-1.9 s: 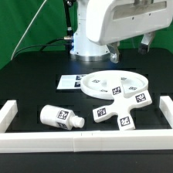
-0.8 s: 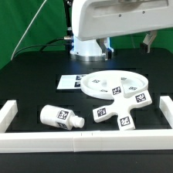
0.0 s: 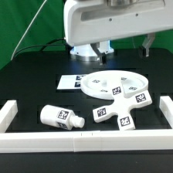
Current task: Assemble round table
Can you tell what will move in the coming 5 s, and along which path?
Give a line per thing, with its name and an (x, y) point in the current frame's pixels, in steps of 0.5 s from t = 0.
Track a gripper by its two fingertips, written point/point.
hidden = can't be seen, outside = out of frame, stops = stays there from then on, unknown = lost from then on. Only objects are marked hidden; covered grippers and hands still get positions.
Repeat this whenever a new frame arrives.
gripper: (106, 63)/(139, 57) (109, 82)/(143, 78) (108, 77)/(141, 76) (103, 76)/(136, 76) (102, 85)/(133, 88) (103, 90)/(134, 93) (103, 95)/(129, 101) (104, 99)/(129, 106) (105, 102)/(130, 109) (109, 106)/(134, 113) (113, 107)/(130, 112)

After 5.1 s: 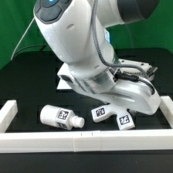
white cross-shaped table base: (121, 106) (106, 78) (96, 73) (77, 72) (58, 78) (50, 83) (46, 87) (48, 89) (50, 90) stops
gripper: (113, 107)/(130, 112) (93, 77)/(111, 79) (96, 78)/(113, 80) (63, 76)/(79, 75) (55, 81)/(70, 80) (46, 82)/(59, 81) (43, 90)/(56, 90) (43, 90)/(56, 90) (41, 90)/(59, 90) (36, 79)/(57, 77) (31, 85)/(55, 82)

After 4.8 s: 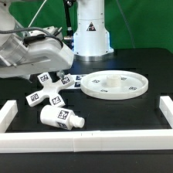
white cylindrical table leg: (61, 118) (61, 118) (61, 118) (61, 118) (61, 118) (61, 118) (63, 117) (58, 116) (50, 114) (42, 112) (39, 112)
gripper: (36, 80)/(58, 77) (28, 88)/(58, 84) (28, 93)/(60, 92) (41, 108)/(73, 105) (51, 111)/(81, 105) (51, 113)/(80, 107) (48, 125)/(76, 118) (53, 123)/(70, 119) (30, 116)/(47, 113) (32, 117)/(50, 114) (42, 94)/(70, 89)

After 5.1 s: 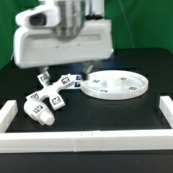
white round tabletop: (115, 85) (115, 85) (115, 85) (115, 85) (115, 85) (115, 85) (115, 85) (114, 85) (113, 86) (112, 90) (112, 98)
gripper: (49, 87)/(78, 82) (63, 78)/(91, 75) (88, 66)/(114, 63) (92, 65)/(117, 62) (104, 75)/(127, 73) (102, 76)/(124, 74) (102, 80)/(124, 78) (106, 83)/(120, 82) (106, 83)/(119, 82) (103, 90)/(117, 88) (103, 93)/(118, 91)

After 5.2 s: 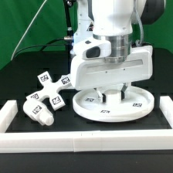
white round tabletop: (114, 103) (113, 104) (120, 113) (121, 116) stops
gripper: (105, 101)/(119, 98) (104, 102)/(119, 99) (111, 111)/(127, 108) (112, 114)/(128, 111) (112, 116)/(128, 113) (107, 116)/(133, 112) (89, 98)/(115, 91) (74, 101)/(99, 93) (50, 98)/(78, 90) (29, 110)/(57, 101) (29, 120)/(55, 111)

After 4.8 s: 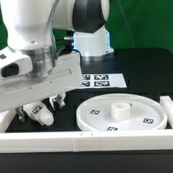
white cylindrical table leg: (38, 112) (46, 107) (67, 86) (74, 81) (82, 76) (88, 75) (92, 74) (96, 73) (93, 74) (91, 76) (97, 81)
gripper: (27, 119)/(54, 110) (34, 118)/(50, 113) (62, 93)/(74, 89) (70, 87)/(78, 83) (86, 80)/(90, 76) (100, 76)/(98, 73) (99, 75)/(93, 72) (105, 76)/(96, 74) (105, 76)/(94, 75) (98, 77)/(88, 76) (108, 88)/(98, 87)

